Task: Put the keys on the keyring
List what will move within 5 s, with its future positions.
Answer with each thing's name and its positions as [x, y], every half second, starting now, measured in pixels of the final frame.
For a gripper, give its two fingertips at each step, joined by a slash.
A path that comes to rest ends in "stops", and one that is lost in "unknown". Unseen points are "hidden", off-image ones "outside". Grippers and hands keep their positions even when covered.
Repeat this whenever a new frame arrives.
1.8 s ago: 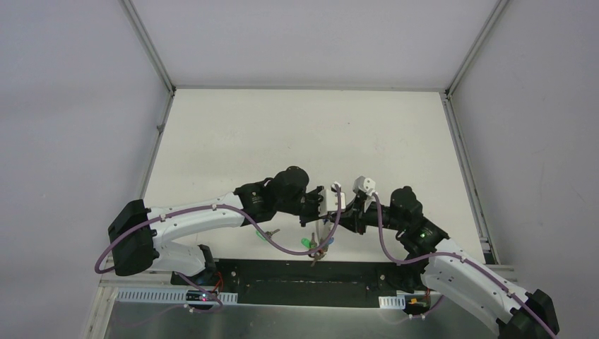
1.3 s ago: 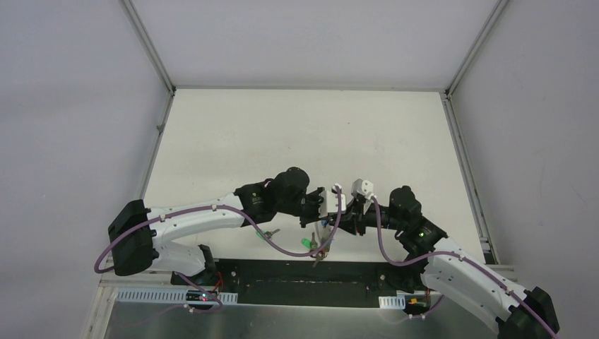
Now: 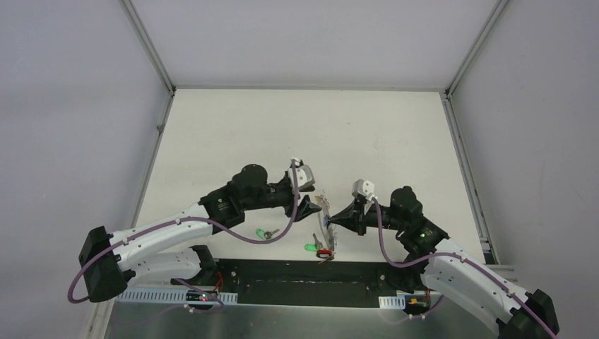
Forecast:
key with blue tag: [327, 221] [327, 222] [327, 223] [328, 224] [327, 229] [327, 238] [328, 240] [328, 241] [328, 241] [327, 240] hidden
robot's left gripper: [316, 188]/[322, 206] [314, 205]/[315, 217] [323, 216]/[323, 224] [327, 212]/[326, 220] [329, 214]/[329, 220] [330, 218]/[330, 220] [328, 217]/[328, 222] [329, 217]/[329, 219] [330, 217]/[330, 217] [329, 216]/[329, 216] [324, 214]/[324, 214]
robot's right gripper: [330, 219]/[330, 219] [330, 220]/[330, 220] [329, 221]/[329, 221] [329, 221]/[329, 221] [329, 221]/[329, 221] [329, 221]/[329, 221] [329, 220]/[329, 220] [329, 220]/[329, 220] [329, 220]/[329, 220] [329, 222]/[330, 216] [328, 222]/[333, 206]

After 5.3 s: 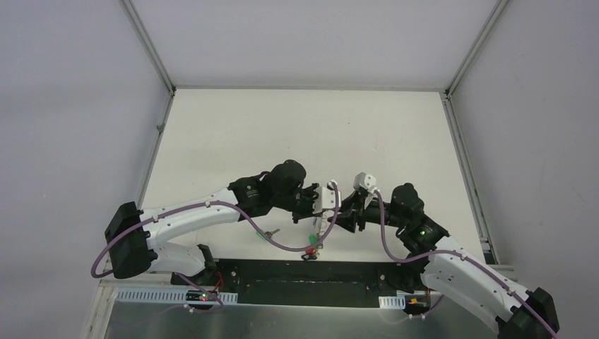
robot's left gripper: [324, 214]/[324, 214] [326, 214]/[326, 214] [327, 215]/[327, 215] [326, 215]/[326, 215] [323, 205]/[324, 223] [311, 193]/[314, 206] [318, 206]/[318, 215] [321, 216]/[321, 222] [324, 219]/[323, 222] [324, 218]/[324, 218] [322, 216]/[322, 216]

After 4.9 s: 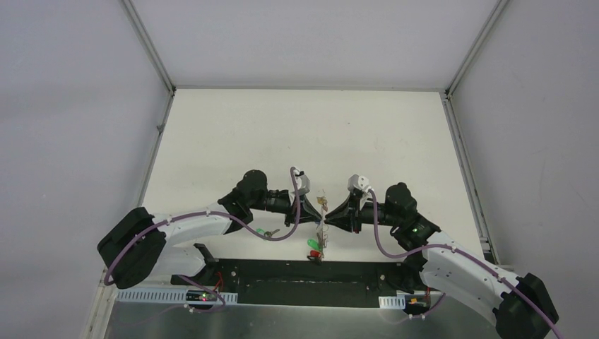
key with blue tag: [318, 227] [312, 214] [311, 219] [313, 221] [315, 222] hidden [318, 220] stops
robot's left gripper: [322, 217]/[322, 217] [317, 210]/[317, 210] [319, 215]/[319, 215] [321, 216]/[321, 216] [322, 217]/[322, 217] [322, 214]/[322, 221] [306, 184]/[312, 201] [312, 210]/[311, 223] [317, 215]/[316, 226] [317, 211]/[316, 221] [320, 218]/[319, 221]

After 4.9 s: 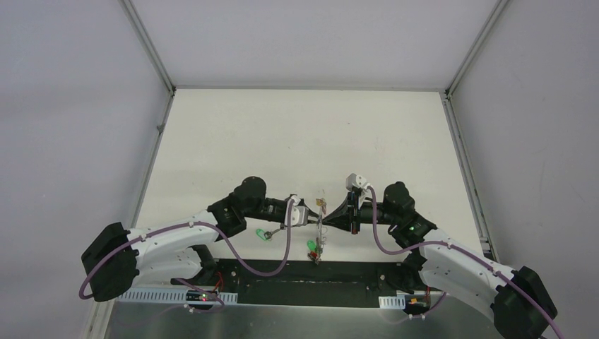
robot's left gripper: [320, 217]/[319, 221] [319, 224]/[319, 224] [319, 220]/[319, 225] [310, 202]/[312, 214] [317, 212]/[316, 220] [322, 218]/[321, 223] [324, 221]/[324, 221] [322, 218]/[322, 218] [319, 218]/[319, 218] [311, 219]/[311, 219] [313, 221]/[313, 221]

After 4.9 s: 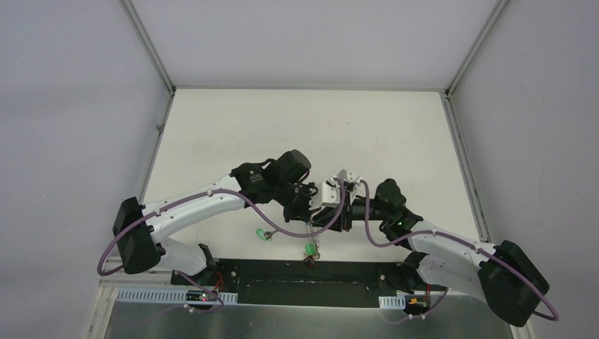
large metal keyring with tagged keys: [312, 228] [313, 229] [314, 230] [314, 230] [315, 231] [315, 230] [316, 228] [316, 222] [317, 219] stops
key with blue tag: [308, 223] [308, 224] [307, 225] [306, 227] [312, 227] [312, 226] [312, 222] [313, 217] stops
robot's left gripper: [313, 220]/[313, 220] [314, 221]/[314, 221] [317, 221]/[317, 221] [317, 223]/[317, 223] [320, 210]/[320, 223] [310, 205]/[311, 215] [310, 210]/[310, 218] [313, 207]/[315, 215] [315, 206]/[316, 214] [315, 210]/[316, 214] [316, 226]/[316, 231]
robot's right gripper: [312, 223]/[312, 219] [311, 225]/[311, 219] [314, 224]/[314, 220] [313, 224]/[313, 224] [315, 225]/[315, 225] [317, 222]/[317, 222] [316, 218]/[316, 218] [316, 214]/[316, 214] [318, 211]/[318, 211] stops

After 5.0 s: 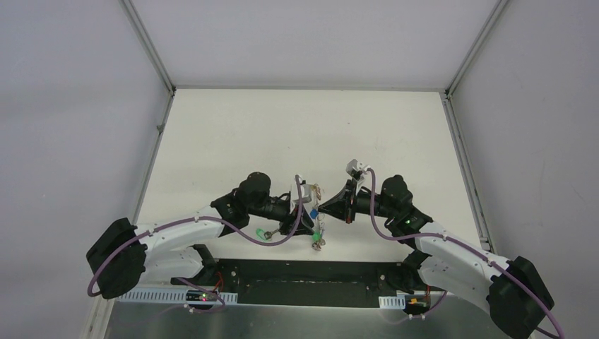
robot's left gripper: [315, 225]/[315, 231] [312, 203]/[314, 212] [321, 202]/[321, 206] [320, 204]/[320, 207] [321, 204]/[321, 205] [317, 209]/[317, 209] [316, 208]/[316, 208] [316, 208]/[316, 208] [311, 199]/[312, 206] [311, 197]/[312, 204] [320, 207]/[321, 211]

